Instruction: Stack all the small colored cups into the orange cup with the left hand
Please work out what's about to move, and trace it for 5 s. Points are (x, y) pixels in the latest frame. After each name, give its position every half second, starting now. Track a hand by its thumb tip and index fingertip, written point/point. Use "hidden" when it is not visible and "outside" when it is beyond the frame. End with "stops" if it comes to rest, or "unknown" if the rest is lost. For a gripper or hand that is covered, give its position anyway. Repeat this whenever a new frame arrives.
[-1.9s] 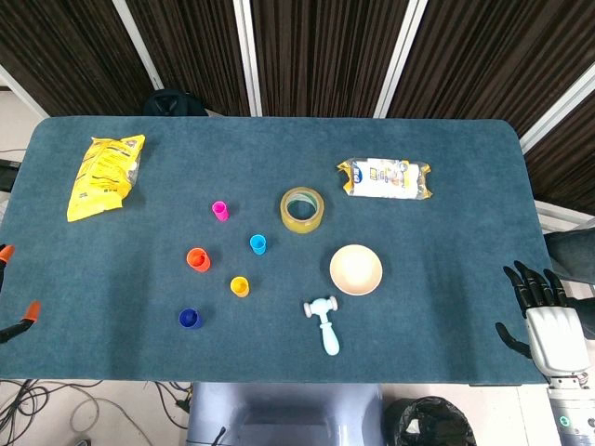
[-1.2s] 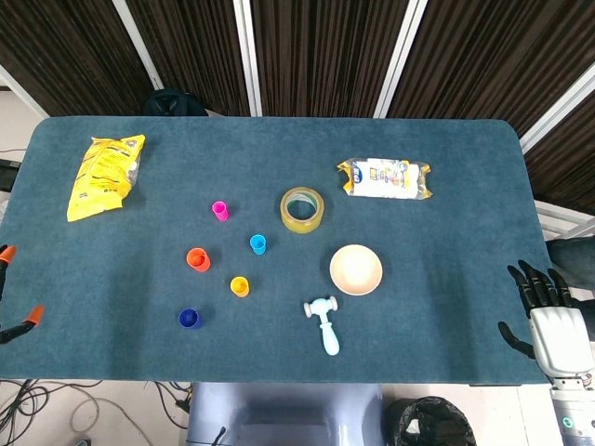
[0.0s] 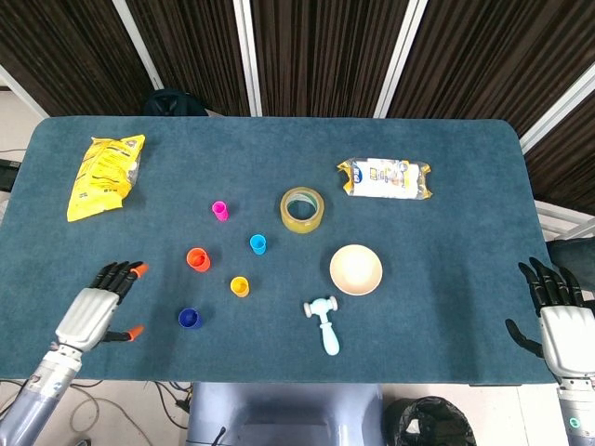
dark blue cup: (191, 319) (191, 319) (191, 319) (192, 317) (192, 317) (178, 261) (186, 241) (197, 248) (197, 254) (197, 258) hidden
left robot hand: (141, 328)/(146, 266) (167, 333)/(179, 284) (179, 330)/(191, 295) (187, 327)/(198, 303) (190, 328)/(200, 307) (178, 273)/(184, 250) (185, 251)/(192, 229) (195, 260)/(203, 237) (195, 267)/(208, 233) (205, 279)/(221, 241) (224, 296)/(242, 264)

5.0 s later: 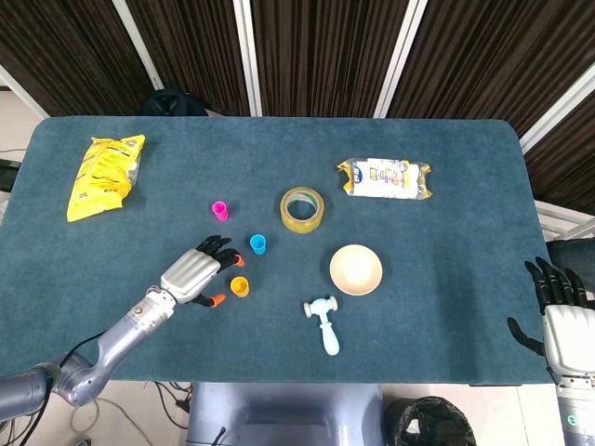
yellow cup: (240, 286) (240, 286) (239, 287) (232, 273) (201, 260) (183, 255) (192, 255) (196, 257) (196, 257) hidden hidden
left robot hand: (224, 296)/(242, 264) (229, 298)/(244, 272) (235, 297)/(247, 278) (230, 283)/(239, 265) (201, 271)/(207, 252) (182, 266)/(189, 246) (190, 265)/(198, 243) (192, 269)/(205, 229) (223, 252)/(237, 214) (244, 255)/(258, 221) (249, 255)/(261, 229)

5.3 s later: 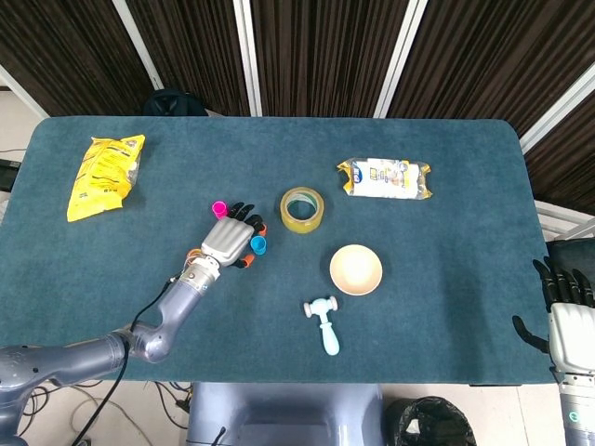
light blue cup: (258, 244) (259, 245) (252, 242) (225, 240) (196, 250) (192, 256) stops
left robot hand: (253, 256)/(263, 233) (256, 254)/(264, 236) (251, 251)/(258, 235) (223, 249)/(231, 231) (194, 260)/(201, 241) (190, 266)/(200, 243) (194, 259)/(207, 224) (198, 236)/(208, 197) (209, 220)/(216, 184) (217, 224)/(223, 192) (219, 223)/(223, 201)

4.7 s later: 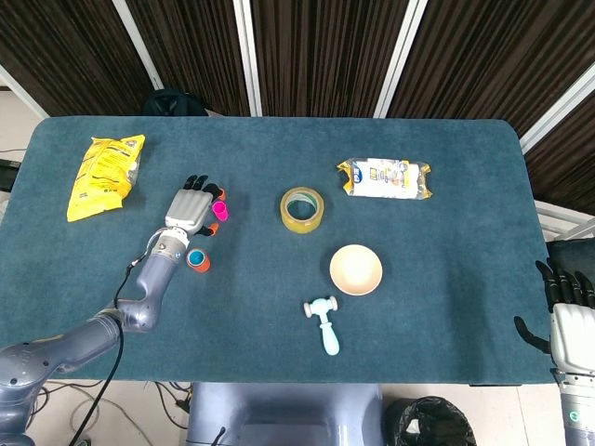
pink cup: (220, 211) (220, 211) (221, 215) (226, 211) (215, 221) (172, 251) (183, 254) (189, 256) (192, 256) stops
left robot hand: (218, 224)/(222, 199) (219, 223)/(223, 203) (223, 222)/(226, 208) (227, 219)/(231, 204) (216, 230)/(221, 214) (172, 261)/(180, 243) (183, 264)/(191, 247) (189, 266)/(197, 249) (190, 266)/(200, 249) (192, 271)/(209, 237) (163, 249)/(173, 208)

